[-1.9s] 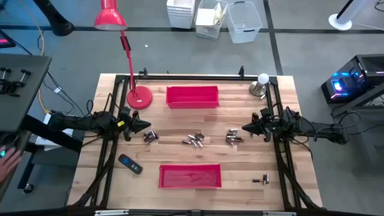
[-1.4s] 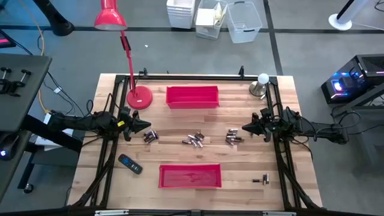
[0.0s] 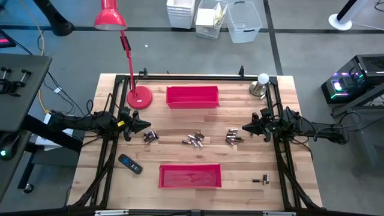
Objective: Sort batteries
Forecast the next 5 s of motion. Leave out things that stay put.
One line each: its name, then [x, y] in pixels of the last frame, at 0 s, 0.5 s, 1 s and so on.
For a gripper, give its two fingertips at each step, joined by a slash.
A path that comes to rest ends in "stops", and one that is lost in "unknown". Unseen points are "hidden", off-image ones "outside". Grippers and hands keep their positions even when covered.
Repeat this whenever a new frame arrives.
silver battery: [155, 135] [155, 135] [155, 135] [155, 135] [155, 135] hidden hidden hidden [160, 134] [167, 131] [174, 128]
silver battery: [153, 134] [153, 134] [153, 134] [153, 134] [153, 134] hidden hidden hidden [156, 134] [161, 132] [167, 130]
robot's left gripper: [151, 125]/[151, 125] [151, 125]/[151, 125] [147, 112]/[147, 112] [151, 122]/[151, 122] [150, 156]/[150, 158] [149, 146]/[152, 152] [149, 136]/[153, 143] [146, 139]/[149, 146] [147, 141]/[149, 147] [146, 143]/[149, 149] [154, 145]/[154, 151]

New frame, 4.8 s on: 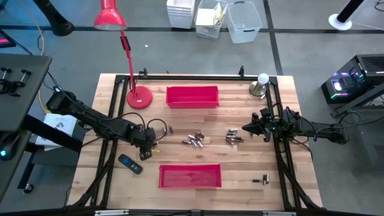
black battery: hidden hidden hidden hidden hidden hidden hidden hidden [185, 173] [186, 178] [188, 183]
silver battery: [171, 129] [178, 127] [185, 123] [192, 120] [199, 117] [205, 114] [209, 113] stops
silver battery: [164, 131] [170, 128] [177, 126] [185, 123] [192, 120] [200, 117] [204, 115] [207, 113] stops
robot's left gripper: [149, 144]/[151, 149] [153, 145]/[154, 150] [150, 139]/[151, 145] [151, 146]/[151, 152] [150, 147]/[150, 151] [154, 145]/[154, 146] [180, 140]/[180, 141] [180, 173]/[180, 174] [165, 124]/[167, 132] [137, 115]/[140, 122] [139, 114]/[141, 120]

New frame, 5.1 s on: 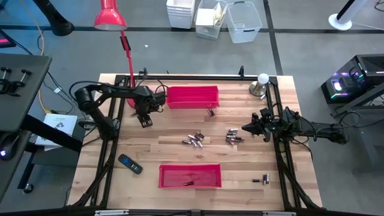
black battery: hidden hidden hidden [136, 113] hidden hidden hidden hidden hidden [165, 170] [172, 175]
robot's left gripper: [140, 114]/[142, 121] [141, 121]/[141, 121] [162, 142]/[162, 143] [166, 167]/[166, 171] [149, 120]/[152, 128] [133, 112]/[137, 119] [130, 114]/[133, 120] [133, 117]/[133, 118] [148, 117]/[148, 118] [160, 162]/[159, 163] [170, 175]/[169, 178]

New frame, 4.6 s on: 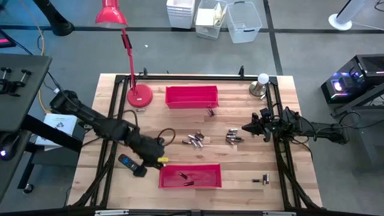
black battery: [165, 170] [174, 176] [180, 179] stops
black battery: [187, 142] [187, 142] [187, 142] [187, 142] [187, 142] [186, 141] [185, 136] [180, 125] hidden hidden hidden
silver battery: [200, 135] [200, 135] [200, 135] [200, 135] [200, 135] [202, 134] [207, 131] [219, 125] [230, 120] [237, 116] hidden
silver battery: [199, 137] [199, 137] [199, 137] [199, 137] [199, 137] [199, 136] [203, 133] [210, 129] [218, 125] [225, 122] [231, 119]
silver battery: [199, 143] [199, 143] [199, 143] [199, 143] [199, 143] [200, 142] [204, 140] [210, 135] [216, 129] [222, 124] [228, 119]
silver battery: [193, 137] [193, 137] [193, 137] [193, 137] [193, 137] [194, 135] [199, 130] stops
silver battery: [194, 143] [194, 143] [194, 143] [194, 143] [194, 143] [195, 142] [197, 139] stops
robot's left gripper: [162, 167]/[162, 168] [173, 173]/[171, 178] [173, 126]/[173, 134] [177, 116]/[179, 123] [187, 139]/[185, 145] [186, 139]/[185, 145] [180, 137]/[180, 138] [178, 126]/[178, 127] [185, 146]/[185, 147] [181, 178]/[180, 179] [185, 167]/[182, 173]
robot's right gripper: [242, 128]/[242, 128] [242, 128]/[242, 128] [242, 128]/[242, 128] [241, 119]/[241, 119] [242, 115]/[242, 115] [242, 115]/[242, 115] [242, 115]/[242, 115] [242, 113]/[242, 113] [242, 112]/[242, 112] [245, 111]/[245, 111] [247, 109]/[247, 109]

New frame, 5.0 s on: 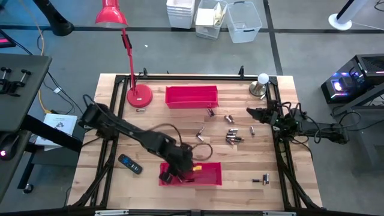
black battery: [238, 140] [238, 140] [238, 140] [238, 140] hidden hidden hidden hidden hidden hidden [200, 174]
silver battery: [231, 119] hidden hidden [246, 110] [250, 109] [253, 108] stops
silver battery: [228, 119] hidden hidden [241, 108] stops
silver battery: [230, 142] [230, 142] [230, 142] [230, 142] [229, 142] [226, 142] [220, 141] [214, 138] [209, 136] [205, 133] [203, 131]
robot's left gripper: [185, 167]/[182, 173] [191, 98]/[194, 105] [190, 102]/[192, 105] [175, 104]/[177, 108] [175, 104]/[177, 107] [175, 102]/[178, 106] [172, 102]/[175, 106] [174, 110]/[177, 114] [177, 117]/[179, 122] stops
robot's right gripper: [247, 109]/[247, 109] [247, 103]/[246, 103] [228, 121]/[231, 116] [245, 141]/[247, 134] [242, 142]/[242, 135] [243, 141]/[243, 140] [237, 136]/[238, 135] [211, 164]/[210, 162] [201, 177]/[201, 175] [200, 178]/[201, 171] [232, 174]/[233, 165]

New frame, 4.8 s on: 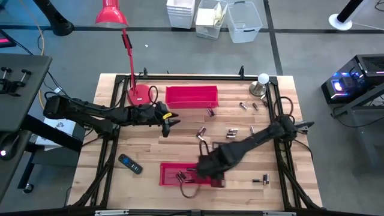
black battery: [257, 181] hidden hidden hidden hidden hidden hidden [198, 175] stops
robot's right gripper: [217, 173]/[218, 164] [256, 186]/[258, 178] [256, 183]/[257, 175] [254, 184]/[255, 176] [254, 178]/[254, 176] [216, 164]/[217, 162] [198, 171]/[199, 167] [223, 173]/[226, 165] [263, 177]/[270, 174] [258, 181]/[266, 180] [259, 180]/[267, 179]

